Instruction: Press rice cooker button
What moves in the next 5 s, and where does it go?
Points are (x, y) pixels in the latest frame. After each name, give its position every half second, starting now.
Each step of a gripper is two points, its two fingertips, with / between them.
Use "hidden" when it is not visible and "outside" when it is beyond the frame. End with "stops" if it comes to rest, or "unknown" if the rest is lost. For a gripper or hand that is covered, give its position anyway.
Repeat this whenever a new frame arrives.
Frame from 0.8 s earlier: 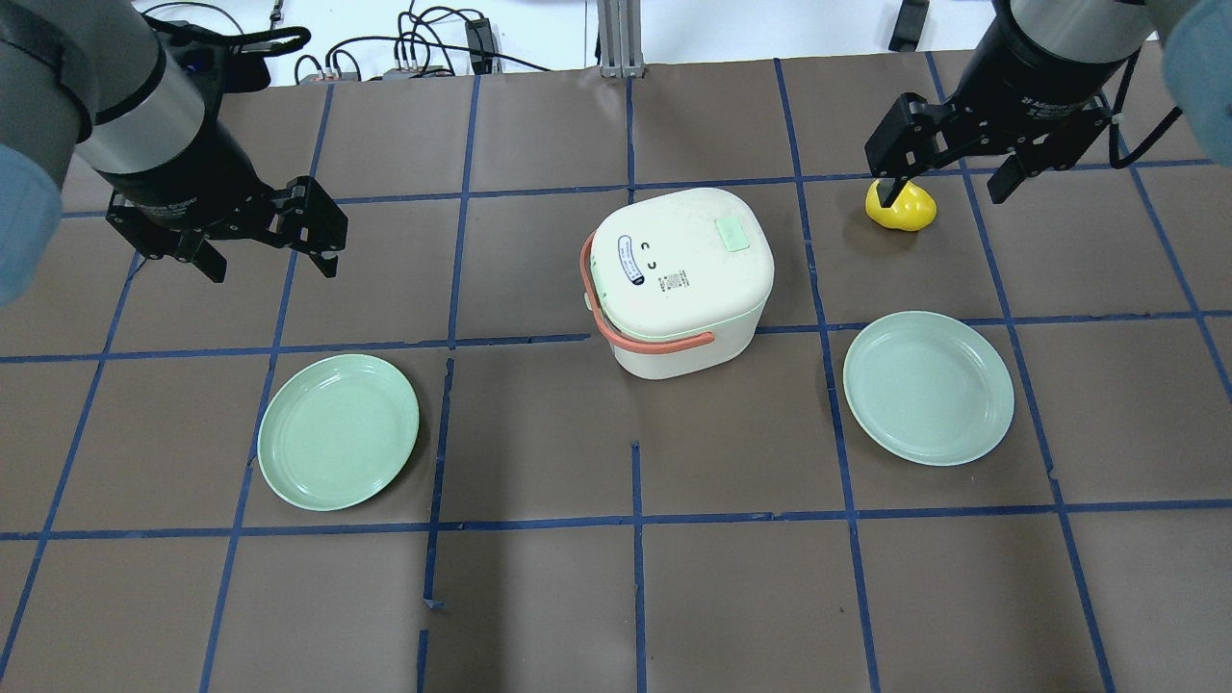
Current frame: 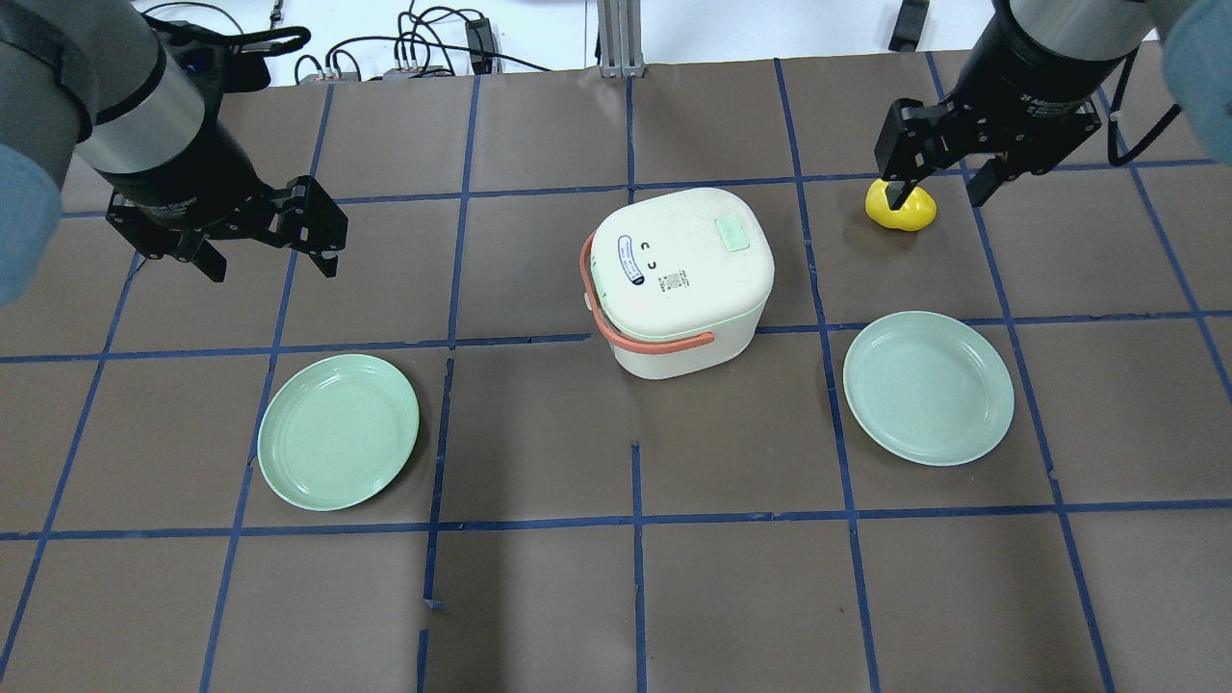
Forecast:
robot's right gripper: (887, 197)/(980, 195) (906, 203)/(921, 202) (837, 205)/(837, 205) (790, 200)/(792, 200) (762, 194)/(766, 193) (750, 203)/(754, 203) (739, 212)/(743, 212) (735, 214)/(740, 213) (733, 216)/(737, 215) (727, 220)/(731, 219) (726, 224)/(730, 224)

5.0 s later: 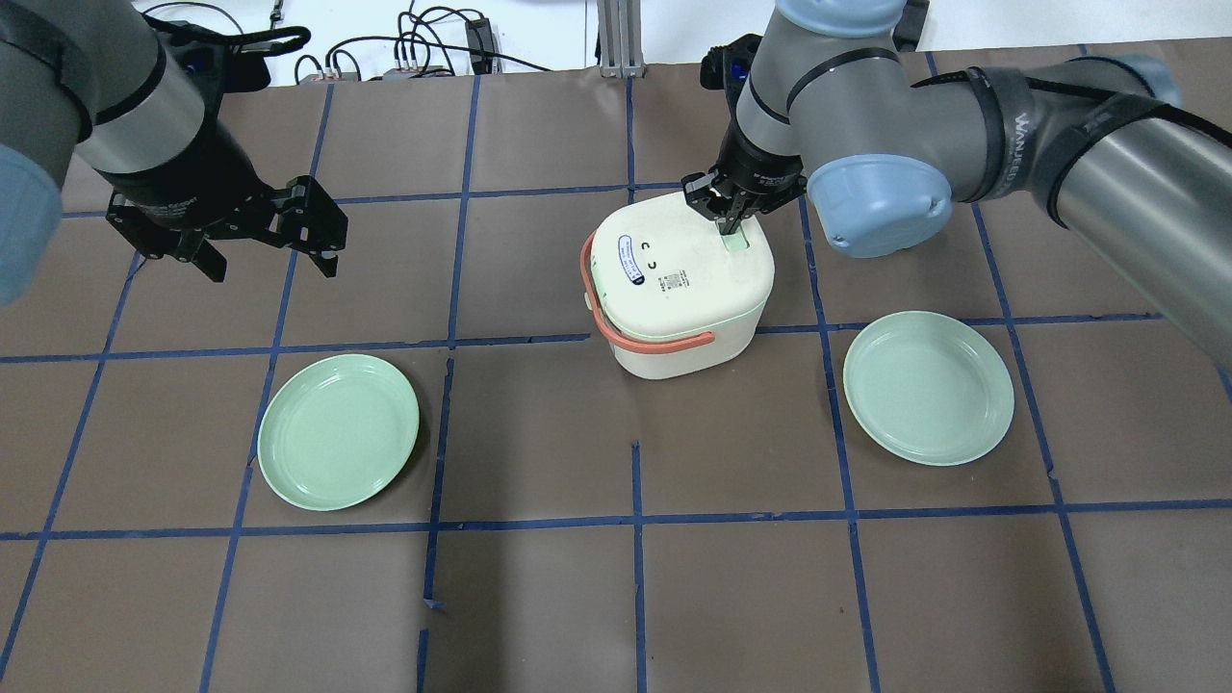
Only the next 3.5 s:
robot's right gripper: (726, 224)/(730, 224) (724, 221)/(729, 221) (701, 213)/(753, 208) (707, 196)/(791, 189) (778, 164)/(870, 164) (842, 173)/(944, 176) (865, 194)/(971, 198) (873, 219)/(979, 224)

